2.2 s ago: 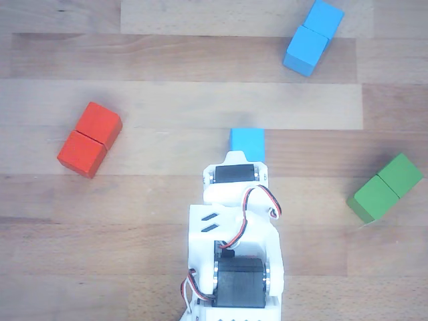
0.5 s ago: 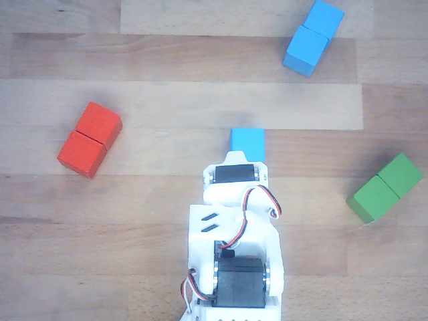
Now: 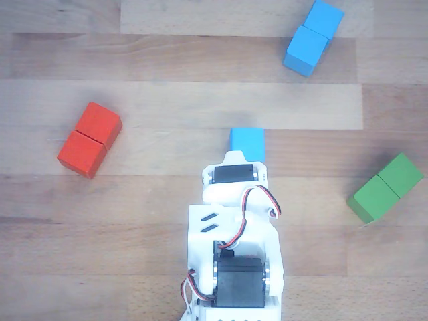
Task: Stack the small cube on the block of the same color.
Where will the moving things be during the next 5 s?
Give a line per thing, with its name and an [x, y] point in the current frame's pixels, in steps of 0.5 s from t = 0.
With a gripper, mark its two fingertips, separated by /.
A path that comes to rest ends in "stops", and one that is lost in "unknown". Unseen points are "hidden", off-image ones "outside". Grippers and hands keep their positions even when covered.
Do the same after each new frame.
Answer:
white robot gripper: [235, 173]/[235, 180] [235, 175]/[235, 181] [237, 152]/[237, 160] [238, 152]/[238, 160] [238, 152]/[239, 160] [238, 153]/[241, 172] [244, 135]/[244, 170] [248, 122]/[247, 167] [247, 127]/[246, 165] [246, 132]/[246, 162] [248, 131]/[247, 159]

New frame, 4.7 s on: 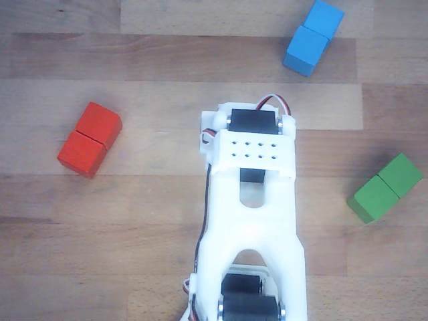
white robot gripper: [246, 134]/[245, 161] [249, 129]/[248, 157] [261, 98]/[259, 127] [293, 49]/[290, 79] [313, 21]/[311, 51] [312, 19]/[311, 49] [315, 15]/[313, 51] [317, 10]/[314, 53] [337, 18]/[334, 63] [353, 37]/[349, 79] [282, 104]/[282, 127]

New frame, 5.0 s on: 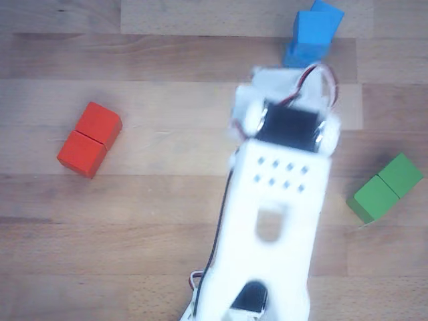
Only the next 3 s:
white robot gripper: [282, 104]/[282, 127] [248, 157]/[249, 169] [235, 181]/[235, 187] stops

